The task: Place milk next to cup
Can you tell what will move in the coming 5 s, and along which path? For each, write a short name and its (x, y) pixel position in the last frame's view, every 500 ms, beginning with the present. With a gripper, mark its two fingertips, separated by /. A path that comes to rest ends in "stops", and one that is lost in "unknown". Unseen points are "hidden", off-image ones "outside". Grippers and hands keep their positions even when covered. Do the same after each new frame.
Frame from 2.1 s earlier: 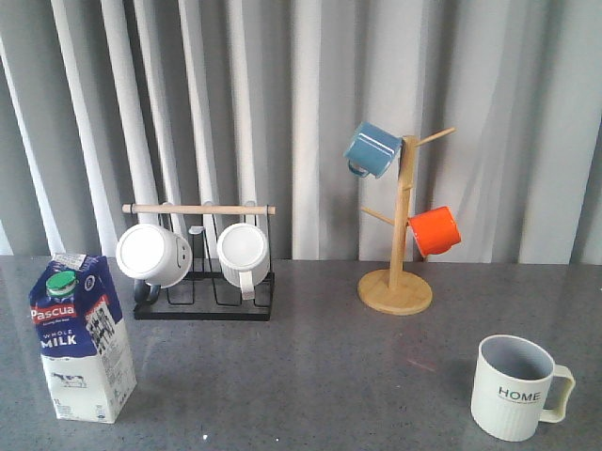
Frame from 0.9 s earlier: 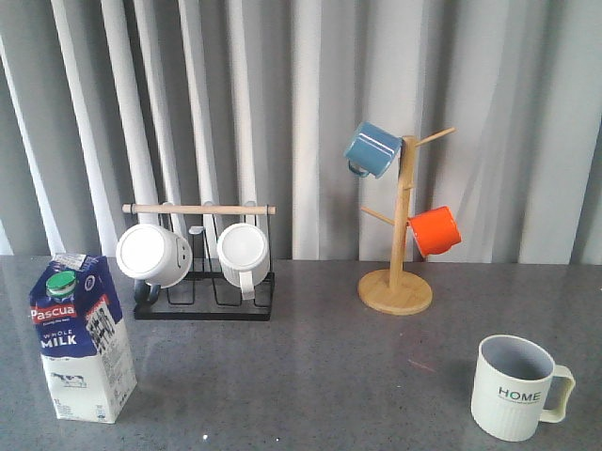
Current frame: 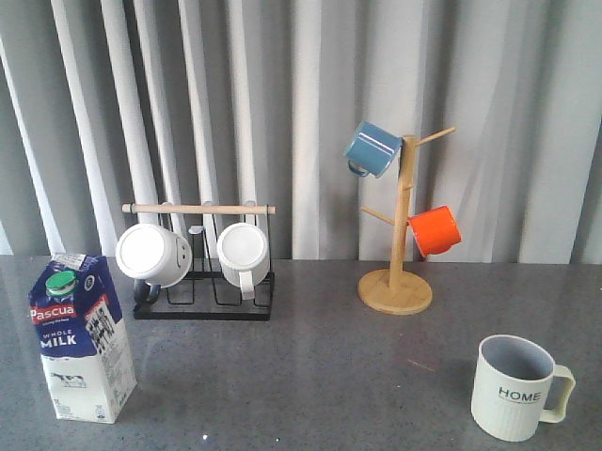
white HOME mug: (518, 388) (518, 388) (518, 388) (518, 388) (518, 388) (518, 388) (518, 388) (524, 389) (447, 375) (346, 357) (329, 377)
robot's right gripper: outside outside (572, 348)/outside outside (595, 415)/outside (597, 430)/outside (582, 406)/outside (571, 398)/outside (513, 386)/(516, 386) (385, 360)/(388, 360) (370, 379)/(381, 378)

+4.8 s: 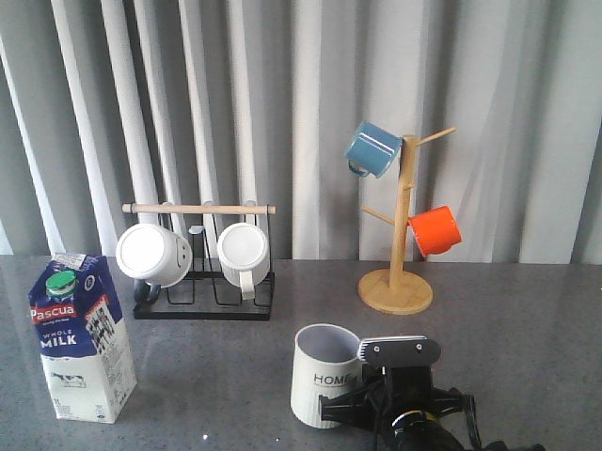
white HOME mug: (331, 376) (325, 380) (322, 381) stops
blue and white milk carton: (84, 339) (84, 339) (84, 339) (84, 339) (84, 339) (84, 339) (84, 339) (84, 339) (84, 339) (95, 331) (122, 311)
robot's left gripper: outside outside outside outside outside outside outside (4, 247)/(69, 238) (54, 299)/(111, 291) (71, 298)/(97, 294) (69, 298)/(96, 294)
robot's right gripper: (373, 376)/(377, 376) (357, 381)/(381, 379) (397, 402)/(424, 396) (560, 292)/(589, 288) outside stops

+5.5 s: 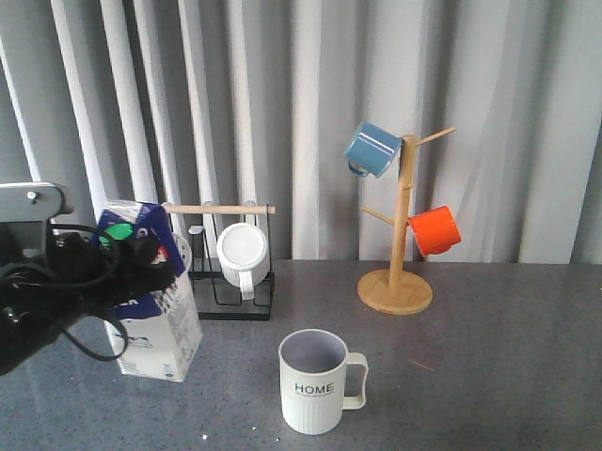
blue and white milk carton: (148, 291) (202, 321) (237, 343) (239, 350) stops
robot's left gripper: (134, 252)/(162, 251) (195, 289)/(224, 286) (225, 307)/(254, 306) (219, 305)/(247, 301) (223, 312)/(251, 308) (223, 312)/(252, 309) (212, 318)/(264, 313) (159, 236)/(222, 223) (161, 188)/(162, 187) (241, 175)/(241, 175) (126, 346)/(126, 346)

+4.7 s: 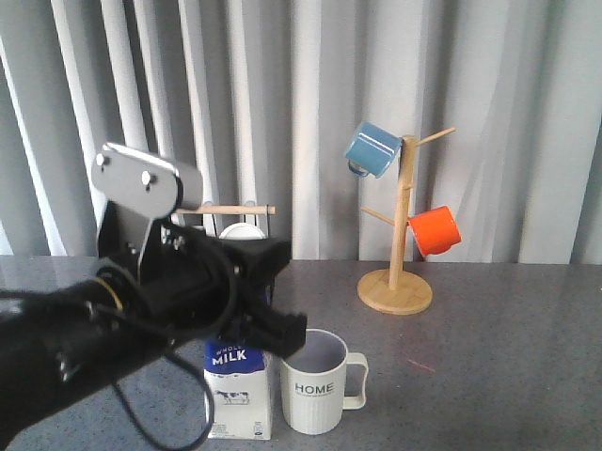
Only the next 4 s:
robot's left gripper: (277, 264)/(277, 264) outside outside outside stops

